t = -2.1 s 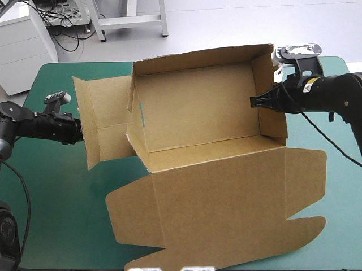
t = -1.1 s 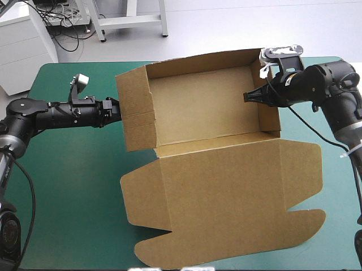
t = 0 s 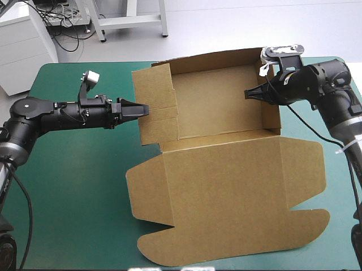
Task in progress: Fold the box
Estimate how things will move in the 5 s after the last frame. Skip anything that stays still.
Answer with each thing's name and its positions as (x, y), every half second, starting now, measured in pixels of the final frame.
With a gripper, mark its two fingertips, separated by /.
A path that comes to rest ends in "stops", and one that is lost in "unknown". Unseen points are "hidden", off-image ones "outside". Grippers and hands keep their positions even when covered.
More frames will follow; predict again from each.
brown cardboard box: (222, 160) (216, 158) (208, 161) (199, 164) (193, 165) (196, 177) (202, 190) (203, 189) (203, 188) stops
left gripper: (149, 108)/(149, 112) (149, 107)/(149, 111) (151, 105)/(150, 115) (152, 104)/(151, 120) (143, 107)/(137, 112) (147, 121)/(139, 122) (155, 136)/(147, 136) (155, 136)/(147, 137) (155, 139)/(145, 139) (153, 120)/(138, 120) (148, 80)/(129, 80)
right gripper: (262, 97)/(269, 97) (259, 97)/(266, 97) (250, 100)/(257, 99) (241, 103)/(248, 102) (240, 106)/(246, 106) (239, 119)/(246, 118) (239, 132)/(246, 131) (236, 134)/(248, 133) (230, 136)/(252, 134) (227, 124)/(254, 122) (227, 101)/(254, 98)

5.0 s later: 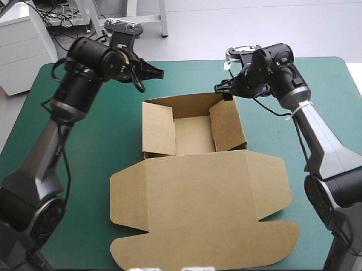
brown cardboard box: (203, 186) (203, 186) (216, 170) (229, 154) (253, 141) (312, 141) (318, 146) (316, 151) stops
left gripper: (148, 77)/(129, 78) (121, 99)/(102, 97) (96, 133)/(83, 133) (71, 167)/(65, 170) (52, 194)/(51, 198) (52, 194)/(51, 198) (52, 194)/(51, 198) (53, 194)/(51, 198) (50, 187)/(50, 192) (53, 191)/(55, 196) (59, 201)/(62, 205)
right gripper: (227, 99)/(254, 97) (230, 118)/(255, 115) (244, 107)/(263, 105) (259, 96)/(271, 94) (270, 88)/(277, 86) outside outside outside outside outside outside

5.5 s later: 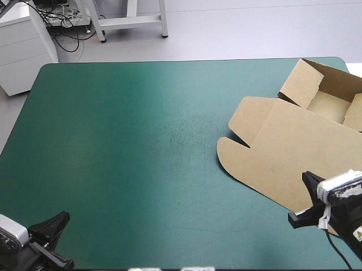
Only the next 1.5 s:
left gripper: (66, 212)/(69, 216) (73, 218)/(77, 221) (74, 218)/(78, 221) (76, 220)/(80, 224)
right gripper: (303, 174)/(308, 172) (308, 190)/(313, 188) (313, 198)/(319, 197) (315, 199)/(321, 199)

